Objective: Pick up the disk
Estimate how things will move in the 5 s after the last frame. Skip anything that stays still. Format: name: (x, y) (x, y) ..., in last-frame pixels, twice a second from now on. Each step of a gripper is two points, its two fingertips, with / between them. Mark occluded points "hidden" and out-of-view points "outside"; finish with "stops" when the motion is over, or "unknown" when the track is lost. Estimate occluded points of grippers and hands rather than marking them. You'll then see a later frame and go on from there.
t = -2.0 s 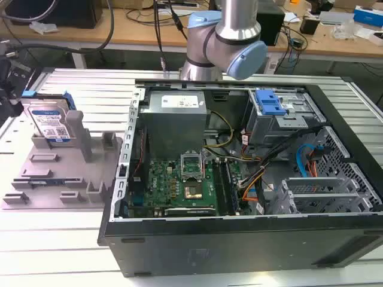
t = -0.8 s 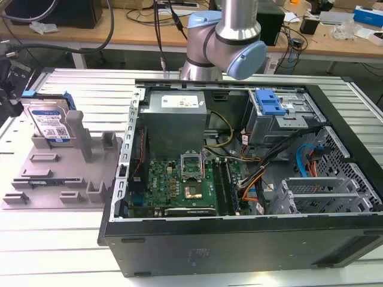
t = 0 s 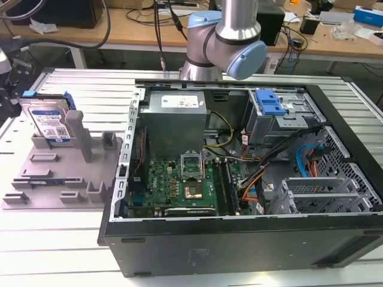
black robot gripper: (16, 115)/(1, 106) (21, 114)/(0, 108) (27, 112)/(0, 111) (29, 111)/(0, 115) (29, 110)/(1, 117) (29, 109)/(3, 120) (28, 109)/(4, 122) (28, 108)/(6, 124) (28, 108)/(8, 125) (28, 108)/(10, 125) (29, 107)/(12, 124)

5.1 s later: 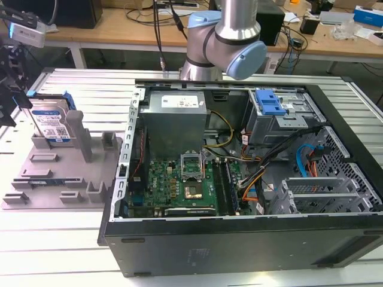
black robot gripper: (29, 107)/(13, 124) (29, 103)/(14, 120) (29, 100)/(16, 116) (30, 96)/(17, 111) (31, 93)/(19, 106) (30, 89)/(20, 101) stops

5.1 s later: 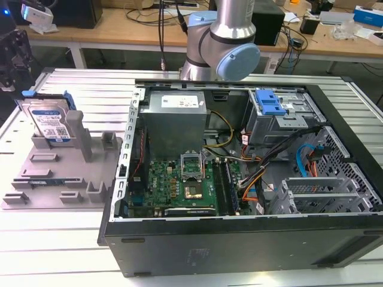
black robot gripper: (28, 89)/(19, 100) (30, 91)/(21, 101) (31, 92)/(22, 103) (32, 93)/(23, 104) (33, 94)/(24, 105) (34, 96)/(25, 106) (34, 98)/(26, 108) (35, 100)/(27, 109) (35, 101)/(28, 110) stops

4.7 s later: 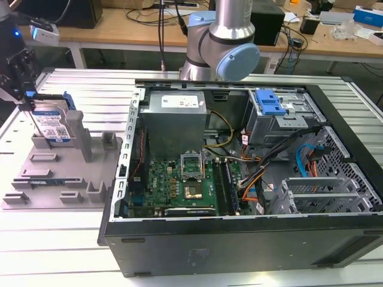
hard disk in blue caddy: (52, 119) (52, 119) (52, 119) (52, 119) (51, 120) (51, 120) (49, 115) (46, 108) (41, 97) (36, 86) (30, 74)
black robot gripper: (35, 103)/(29, 111) (35, 104)/(30, 111) (35, 105)/(30, 112) (35, 105)/(30, 112) (35, 106)/(31, 112) (35, 106)/(31, 112) (32, 100)/(27, 106) (27, 91)/(23, 98) (21, 78)/(16, 86) outside outside

